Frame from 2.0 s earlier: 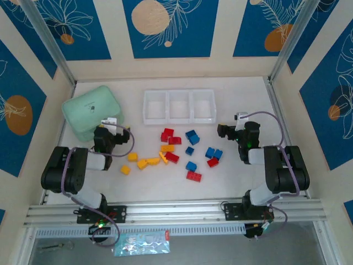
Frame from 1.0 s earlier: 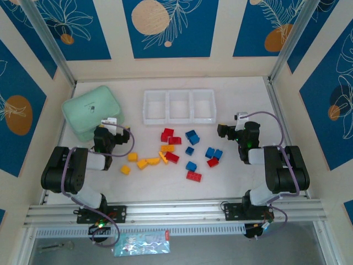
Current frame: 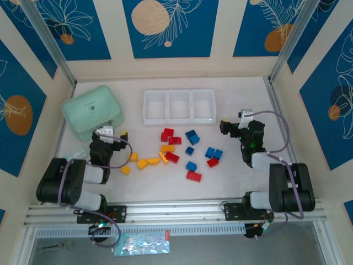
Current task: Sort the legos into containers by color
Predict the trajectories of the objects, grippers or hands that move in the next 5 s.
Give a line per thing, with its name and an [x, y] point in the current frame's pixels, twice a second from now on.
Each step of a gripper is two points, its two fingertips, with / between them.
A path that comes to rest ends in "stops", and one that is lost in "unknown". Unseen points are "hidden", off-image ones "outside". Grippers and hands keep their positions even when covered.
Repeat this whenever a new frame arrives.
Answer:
robot's left gripper: [103, 130]/[122, 131] [97, 124]/[116, 122] [105, 134]/[121, 127] [127, 147]/[141, 141] [140, 146]/[155, 142] [141, 141]/[157, 138] [141, 140]/[157, 137] [135, 137]/[152, 134] [125, 136]/[142, 132] [124, 136]/[141, 131] [127, 135]/[144, 130]
robot's right gripper: [225, 120]/[243, 119] [239, 113]/[254, 122] [212, 121]/[228, 126] [196, 141]/[215, 141] [190, 139]/[204, 137] [190, 142]/[201, 138] [191, 141]/[198, 139] [182, 132]/[189, 129] [159, 112]/[166, 109] [152, 106]/[161, 101] [159, 107]/[171, 102]

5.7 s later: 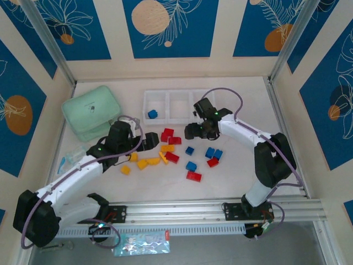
blue lego brick: hidden hidden [191, 134] hidden hidden hidden hidden [158, 103] stops
robot's left gripper: [141, 141]/[157, 138] [145, 142]/[161, 138] [144, 141]/[160, 138] [142, 141]/[159, 138] [131, 139]/[148, 134] [127, 138]/[143, 132] [128, 136]/[144, 131] [138, 138]/[155, 135] [161, 146]/[178, 147] [180, 148]/[193, 151] [184, 149]/[195, 153]
robot's right gripper: [190, 136]/[205, 134] [186, 136]/[200, 134] [186, 136]/[197, 133] [186, 135]/[194, 133] [168, 118]/[176, 115] [153, 106]/[162, 102] [154, 107]/[166, 102] [184, 116]/[199, 114] [205, 140]/[222, 144] [210, 148]/[227, 155] [213, 146]/[230, 154]

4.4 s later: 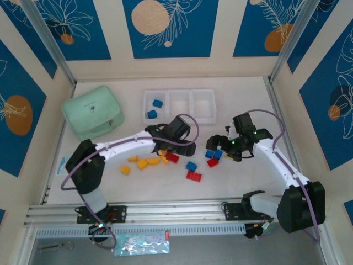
robot's left gripper: [178, 147]/[191, 150] [183, 148]/[194, 152] [187, 149]/[195, 153] [188, 150]/[193, 152] [173, 132]/[178, 134] [157, 113]/[163, 114] [154, 104]/[158, 104] [150, 104]/[160, 104] [149, 109]/[161, 108] [169, 137]/[180, 138] [181, 158]/[192, 162]
robot's right gripper: [209, 149]/[226, 156] [213, 146]/[230, 154] [213, 146]/[230, 154] [213, 146]/[229, 154] [201, 140]/[219, 142] [185, 136]/[202, 133] [187, 129]/[204, 128] [189, 127]/[205, 126] [195, 131]/[212, 132] [204, 149]/[222, 154] [209, 160]/[226, 167]

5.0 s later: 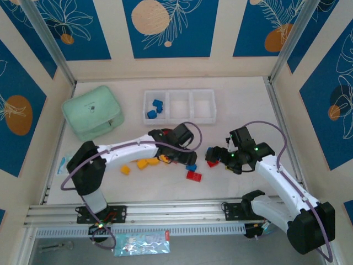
blue lego brick: [191, 166] [191, 166] [191, 166] hidden hidden hidden hidden hidden [161, 115] hidden [161, 115]
robot's left gripper: [181, 158]/[192, 161] [185, 164]/[198, 168] [186, 164]/[194, 167] [186, 162]/[193, 164] [178, 142]/[186, 144] [160, 113]/[167, 113] [154, 105]/[161, 104] [150, 106]/[159, 105] [148, 103]/[159, 102] [161, 120]/[172, 120] [195, 148]/[207, 150]
robot's right gripper: [209, 160]/[226, 167] [211, 160]/[228, 168] [211, 159]/[227, 168] [211, 159]/[227, 167] [205, 150]/[223, 156] [190, 135]/[207, 139] [185, 129]/[201, 131] [187, 127]/[202, 130] [189, 125]/[205, 129] [206, 134]/[221, 140] [219, 144]/[234, 155]

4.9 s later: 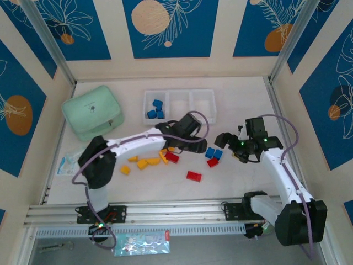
robot's left gripper: [191, 145]/[203, 147] [202, 149]/[214, 152] [201, 150]/[212, 153] [199, 147]/[209, 150] [201, 147]/[211, 150] [202, 148]/[209, 151] [200, 145]/[210, 150] [205, 141]/[212, 145] [206, 142]/[210, 145] [183, 121]/[189, 123] [155, 111]/[161, 111]
robot's right gripper: [217, 144]/[233, 154] [221, 144]/[236, 155] [221, 143]/[235, 154] [221, 142]/[235, 153] [221, 142]/[235, 153] [221, 142]/[235, 153] [220, 142]/[235, 152] [220, 141]/[235, 151] [220, 141]/[235, 151] [203, 131]/[219, 137] [189, 125]/[204, 130]

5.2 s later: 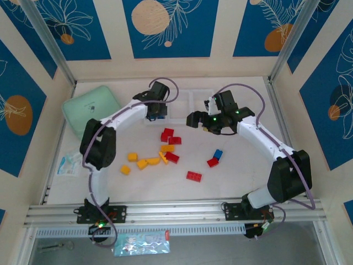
blue lego brick: [218, 155] [218, 155] [218, 155] [218, 155] [217, 154] [211, 152] [201, 143] hidden hidden hidden hidden
robot's left gripper: [155, 110]/[161, 110] [154, 101]/[164, 101] [171, 114]/[183, 114] [201, 144]/[214, 146] [211, 149]/[224, 152] [213, 150]/[219, 152] [205, 143]/[210, 145] [160, 110]/[165, 110] [151, 98]/[160, 98] [151, 103]/[163, 102] [163, 136]/[177, 137]
robot's right gripper: [189, 124]/[204, 128] [192, 121]/[208, 127] [210, 126]/[225, 134] [220, 141]/[235, 152] [227, 139]/[241, 152] [229, 140]/[242, 153] [221, 140]/[236, 150] [193, 137]/[209, 141] [188, 133]/[205, 136] [200, 145]/[219, 149] [207, 162]/[227, 166]

